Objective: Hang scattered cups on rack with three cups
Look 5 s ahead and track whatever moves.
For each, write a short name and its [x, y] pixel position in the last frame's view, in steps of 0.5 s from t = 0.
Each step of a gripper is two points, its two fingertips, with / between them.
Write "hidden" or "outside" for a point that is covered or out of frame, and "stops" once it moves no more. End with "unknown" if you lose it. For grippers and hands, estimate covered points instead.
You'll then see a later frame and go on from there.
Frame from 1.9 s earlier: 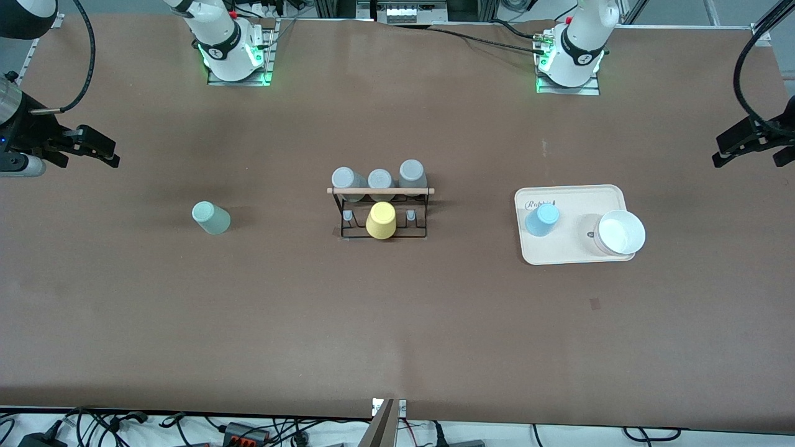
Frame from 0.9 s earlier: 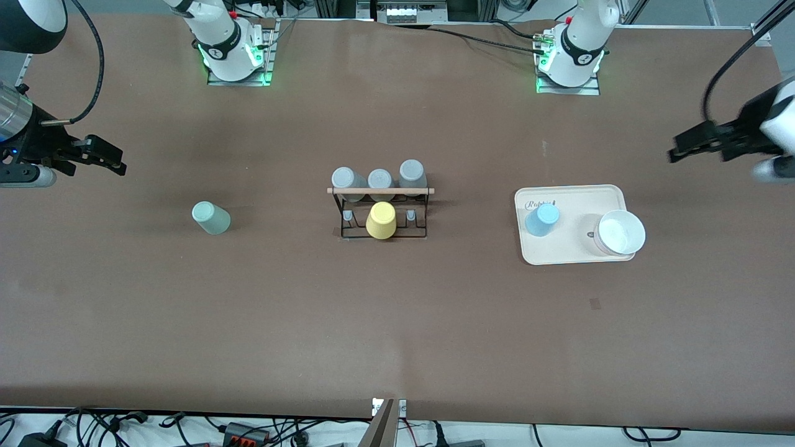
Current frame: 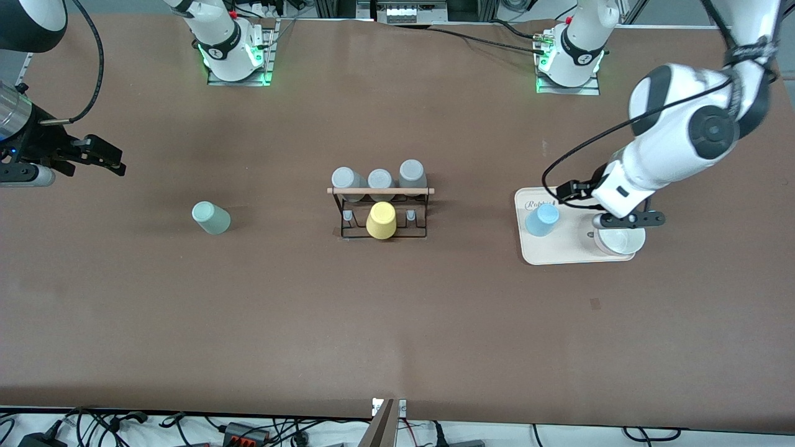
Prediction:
light blue cup: [542, 220] [542, 220] [542, 220] [541, 222] [549, 230] [512, 227] [446, 219] [419, 217] [413, 218] stops
robot's left gripper: [561, 200]/[599, 199] [543, 211]/[576, 209] [528, 213]/[560, 212] [534, 215]/[556, 214] [541, 221]/[565, 219] [509, 220]/[535, 213] [434, 208]/[458, 199] [410, 209]/[434, 199] [404, 208]/[427, 198] [398, 212]/[420, 202] [398, 213]/[420, 204]
robot's right gripper: [75, 172]/[121, 172] [71, 172]/[118, 172] [61, 171]/[110, 171] [62, 170]/[110, 171] [66, 165]/[114, 166] [64, 158]/[112, 158] [69, 160]/[117, 160] [73, 161]/[120, 160] stops

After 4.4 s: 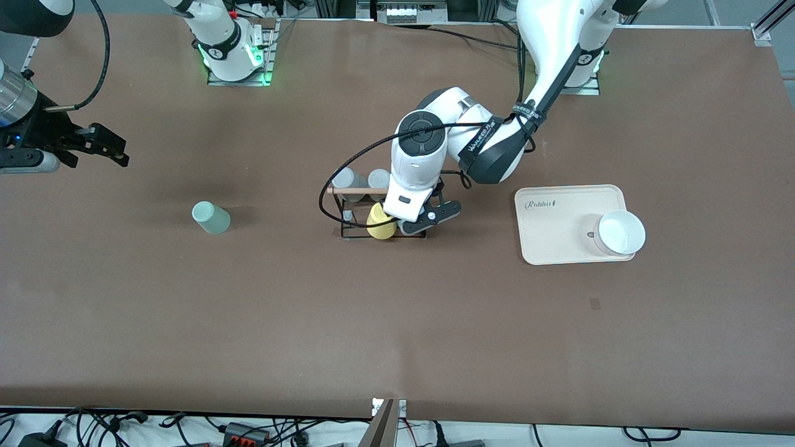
robot's left gripper: [398, 212]/[421, 203] [398, 213]/[420, 203] [398, 214]/[420, 204] [398, 210]/[425, 198] [429, 206]/[466, 193] [527, 215]/[570, 201] [623, 203]/[670, 198] [681, 178]/[732, 177] [693, 159]/[746, 160] [694, 160]/[747, 160] [703, 163]/[757, 163]
robot's right gripper: [77, 163]/[124, 163] [78, 163]/[125, 163] [78, 163]/[125, 163] [78, 163]/[125, 163] [80, 164]/[126, 164] [96, 177]/[140, 176] [140, 197]/[180, 194] [168, 210]/[203, 209] [184, 216]/[217, 215] stops

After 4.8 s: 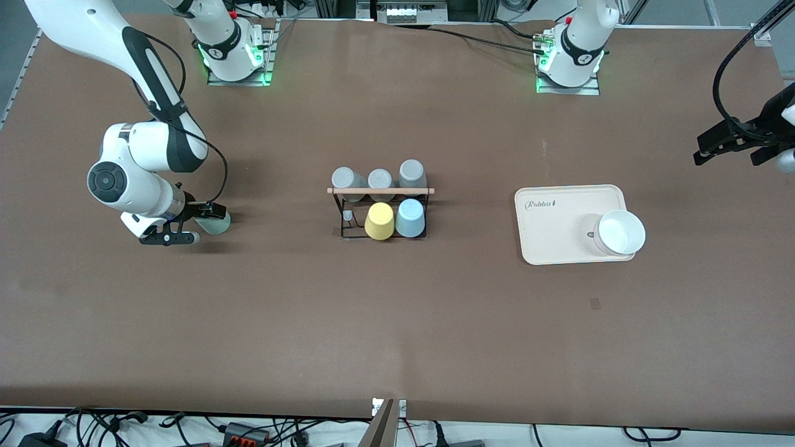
mint green cup: [212, 219] [232, 217] [251, 215] [270, 214] [306, 215] [343, 217] [350, 222] stops
robot's right gripper: [187, 216]/[219, 216] [194, 217]/[217, 217] [199, 218]/[224, 217] [247, 209]/[274, 209] [303, 201]/[329, 205] [327, 207]/[353, 212] [332, 215]/[357, 220] [333, 216]/[357, 222] [331, 216]/[358, 224] [320, 223]/[354, 234] [254, 226]/[293, 240]

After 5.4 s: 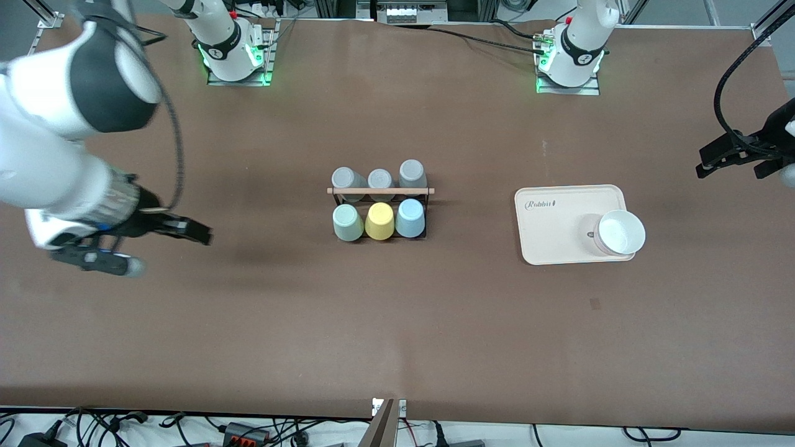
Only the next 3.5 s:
robot's right gripper: [162, 230]/[204, 240] [66, 220]/[116, 222] [28, 211]/[81, 211] [43, 188]/[94, 187] [57, 162]/[106, 161] [58, 160]/[107, 159] stops

